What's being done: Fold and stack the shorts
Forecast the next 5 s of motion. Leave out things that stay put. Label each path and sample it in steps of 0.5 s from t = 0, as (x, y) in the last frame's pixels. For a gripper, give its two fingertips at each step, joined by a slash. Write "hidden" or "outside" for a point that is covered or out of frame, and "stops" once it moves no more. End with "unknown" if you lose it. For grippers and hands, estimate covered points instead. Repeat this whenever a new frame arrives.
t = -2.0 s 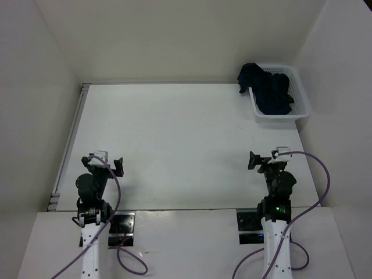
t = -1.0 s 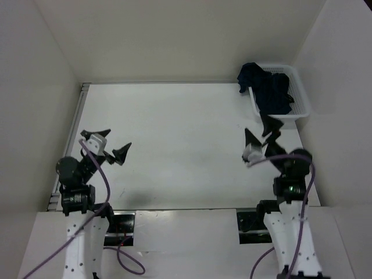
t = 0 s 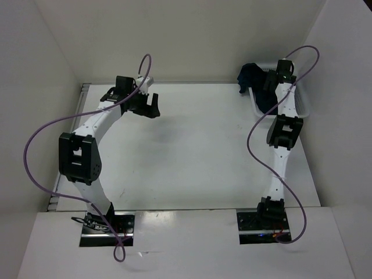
dark navy shorts: (267, 89) (265, 87) (256, 76) (229, 81) (190, 121) (182, 127) (184, 126) (182, 126) (168, 137) (183, 137) (183, 137)
robot's left gripper: (146, 110)/(160, 114) (147, 112)/(162, 117) (140, 103)/(155, 111) (129, 121)/(145, 131) (123, 121)/(140, 130) (143, 141)/(156, 150) (135, 137)/(150, 143) (136, 137)/(150, 143) (120, 126)/(137, 131) (124, 121)/(141, 127) (181, 151)/(192, 164)
robot's right gripper: (269, 90)/(283, 94) (273, 97)/(273, 97) (281, 54)/(281, 54) (224, 54)/(224, 54) (181, 86)/(194, 80) (209, 124)/(227, 114) (186, 113)/(200, 106) (195, 125)/(202, 120) (163, 124)/(165, 122) (181, 126)/(198, 124) (217, 115)/(233, 114)

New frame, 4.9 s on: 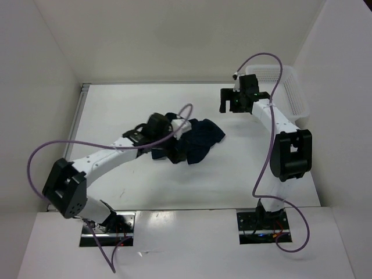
dark navy shorts: (183, 137) (183, 137) (183, 137) (183, 137) (175, 107) (177, 110) (170, 106) (172, 104) (186, 135) (188, 149) (188, 151)
robot's left gripper: (175, 146)/(185, 158) (189, 156)/(196, 165) (193, 163)/(193, 163) (192, 161)/(192, 161) (122, 93)/(122, 93) (113, 125)/(113, 125) (116, 101)/(116, 101) (95, 84)/(95, 84) (117, 170)/(117, 170) (116, 180)/(132, 187) (128, 162)/(140, 165)
robot's right gripper: (220, 110)/(237, 110) (212, 122)/(228, 119) (210, 126)/(225, 122) (208, 135)/(208, 135) (221, 80)/(221, 80) (225, 123)/(225, 123) (220, 84)/(220, 84) (227, 87)/(227, 87) (231, 151)/(231, 151) (238, 163)/(242, 161) (231, 148)/(244, 137)

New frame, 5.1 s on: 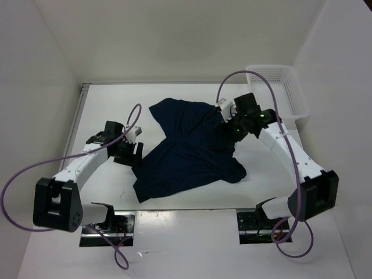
dark navy shorts: (188, 151) (188, 151) (186, 150) (177, 146) (177, 145) (177, 145) (177, 145) (178, 139) (179, 137) (178, 138) (179, 140)
robot's left gripper: (130, 163)/(142, 166) (131, 162)/(140, 164) (141, 159)/(141, 159) (123, 127)/(128, 128) (125, 151)/(137, 156) (124, 177)/(135, 183) (129, 178)/(134, 180) (128, 178)/(128, 178) (126, 180)/(126, 180) (127, 181)/(127, 181) (126, 184)/(126, 184)
robot's right gripper: (223, 144)/(236, 133) (215, 145)/(227, 134) (220, 150)/(231, 138) (221, 151)/(232, 139) (217, 156)/(223, 145) (223, 124)/(233, 119) (219, 132)/(228, 128) (233, 112)/(233, 112) (221, 114)/(236, 109) (210, 160)/(219, 148) (219, 160)/(219, 160)

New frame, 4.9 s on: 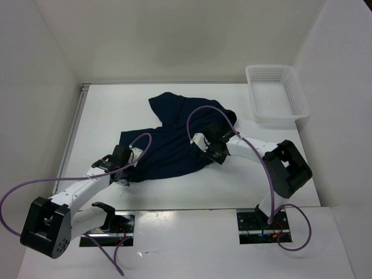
dark navy shorts: (178, 138) (179, 146) (178, 147) (178, 147) (176, 144) (177, 143) (177, 143) (177, 143) (175, 145) stops
robot's left gripper: (127, 182)/(127, 182) (128, 185)/(129, 185) (128, 169)/(139, 174) (121, 142)/(132, 144) (120, 130)/(128, 131) (117, 131)/(129, 133) (149, 103)/(160, 106) (162, 111)/(162, 111) (138, 129)/(146, 131) (155, 100)/(165, 103) (170, 110)/(171, 111)
robot's right gripper: (218, 160)/(218, 160) (228, 170)/(228, 170) (229, 168)/(231, 152) (211, 155)/(216, 141) (218, 176)/(218, 176) (199, 155)/(200, 152) (211, 104)/(217, 102) (212, 110)/(224, 107) (210, 116)/(224, 111) (214, 121)/(227, 115) (214, 126)/(227, 119)

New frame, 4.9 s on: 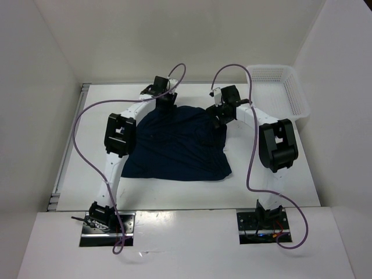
dark navy shorts: (174, 146) (174, 149) (173, 157) (173, 161) (173, 162) (173, 162) (173, 162) (173, 161) (172, 156) (176, 154) (177, 157)
robot's left gripper: (167, 109)/(172, 111) (165, 107)/(165, 107) (142, 123)/(142, 123) (134, 147)/(142, 150) (132, 151)/(140, 153) (138, 153)/(138, 153) (133, 150)/(140, 152) (137, 147)/(137, 147) (129, 94)/(129, 94) (123, 130)/(123, 130) (118, 149)/(118, 149)
robot's right gripper: (214, 125)/(227, 118) (222, 128)/(222, 128) (210, 132)/(210, 132) (214, 154)/(214, 154) (214, 154)/(214, 154) (214, 154)/(214, 154) (214, 154)/(214, 154) (214, 154)/(214, 154) (226, 132)/(226, 132) (230, 127)/(230, 127) (230, 147)/(230, 147)

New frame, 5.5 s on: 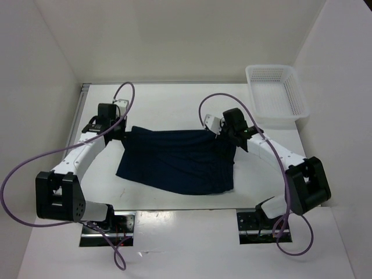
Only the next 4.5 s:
dark navy shorts: (178, 160) (178, 160) (181, 166) (186, 168) (188, 171) (189, 172) (189, 172) (192, 172) (184, 151) (181, 143)
robot's left gripper: (122, 134)/(122, 134) (122, 145)/(122, 145) (125, 165)/(125, 165) (123, 153)/(123, 153) (127, 177)/(129, 178) (125, 166)/(134, 169) (138, 144)/(149, 147) (147, 149)/(148, 149) (142, 129)/(142, 129) (128, 121)/(136, 122)
robot's right gripper: (231, 132)/(231, 132) (220, 147)/(220, 147) (230, 171)/(230, 171) (240, 159)/(240, 159) (247, 175)/(246, 173) (243, 171)/(237, 151) (230, 163)/(235, 149) (234, 168)/(237, 162) (222, 142)/(226, 136) (212, 111)/(225, 99)

